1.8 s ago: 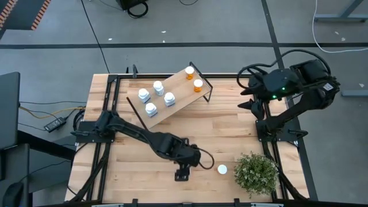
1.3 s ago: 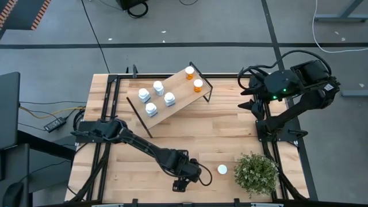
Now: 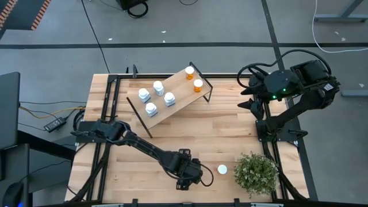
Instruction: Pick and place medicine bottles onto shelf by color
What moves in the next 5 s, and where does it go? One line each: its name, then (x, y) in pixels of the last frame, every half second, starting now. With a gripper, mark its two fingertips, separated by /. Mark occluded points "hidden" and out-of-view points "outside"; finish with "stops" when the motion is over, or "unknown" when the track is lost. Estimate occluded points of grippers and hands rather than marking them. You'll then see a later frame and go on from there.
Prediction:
robot's left gripper: (189, 163)/(188, 178) (189, 163)/(189, 177) (191, 166)/(191, 178) (190, 164)/(189, 177) (193, 165)/(192, 176) (192, 173)/(192, 174) (192, 174)/(192, 174) (194, 172)/(194, 172) (190, 167)/(190, 168) (188, 164)/(188, 168) (193, 152)/(185, 159)

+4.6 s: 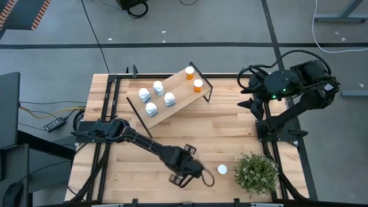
orange pill bottle with white cap: hidden hidden hidden hidden hidden hidden (203, 78) (195, 63) (190, 52) (196, 62) (201, 73)
robot's left gripper: (188, 164)/(185, 170) (194, 151)/(186, 158) (194, 156)/(184, 163) (193, 159)/(185, 164) (194, 154)/(190, 160) (202, 123)/(203, 132) (203, 88)/(207, 96) (197, 61)/(203, 67) (195, 60)/(202, 66) (198, 71)/(204, 79) (198, 74)/(203, 83)
robot's right gripper: (238, 104)/(241, 93) (238, 104)/(241, 93) (237, 103)/(241, 93) (237, 103)/(241, 93) (238, 104)/(241, 93) (241, 102)/(244, 91) (241, 99)/(245, 88) (241, 92)/(246, 81) (233, 75)/(240, 65) (211, 80)/(214, 69) (203, 83)/(206, 71)

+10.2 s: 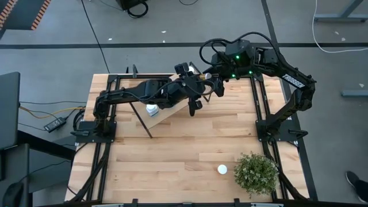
orange pill bottle with white cap: (204, 77) (204, 77) (204, 77) (204, 76) (207, 79) (222, 101) (244, 130) (245, 135) (241, 137) stops
robot's left gripper: (198, 70)/(201, 79) (196, 68)/(200, 77) (194, 67)/(198, 76) (186, 60)/(192, 71) (176, 61)/(182, 71) (181, 69)/(187, 77) (182, 72)/(188, 80) stops
robot's right gripper: (201, 84)/(203, 75) (201, 85)/(204, 77) (202, 85)/(204, 76) (203, 86)/(206, 78) (203, 85)/(206, 77) (223, 112)/(226, 106) (245, 139)/(247, 132) (247, 142)/(250, 136) (242, 144)/(245, 135) (233, 137)/(236, 127) (239, 130)/(241, 120)

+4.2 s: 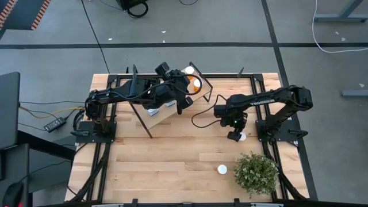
robot's right gripper: (237, 142)/(241, 133) (232, 132)/(234, 121) (242, 135)/(245, 124) (240, 141)/(242, 128) (240, 142)/(243, 129) (237, 142)/(240, 130) (239, 142)/(242, 131) (237, 141)/(241, 130) (238, 140)/(241, 132) (238, 141)/(241, 133) (231, 138)/(233, 131)

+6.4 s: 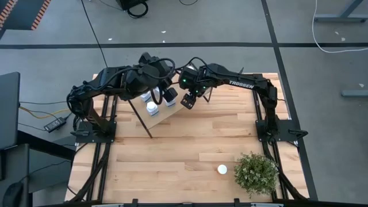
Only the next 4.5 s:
robot's left gripper: (172, 67)/(176, 72) (174, 69)/(178, 74) (174, 69)/(178, 74) (173, 69)/(177, 74) (181, 75)/(185, 84) (189, 87)/(193, 96) (189, 85)/(192, 96) (187, 86)/(191, 99) stops
robot's right gripper: (188, 100)/(192, 94) (186, 96)/(191, 89) (185, 96)/(190, 89) (189, 90)/(195, 82) (204, 90)/(210, 83) (228, 73)/(236, 67) (237, 70)/(245, 64) stops

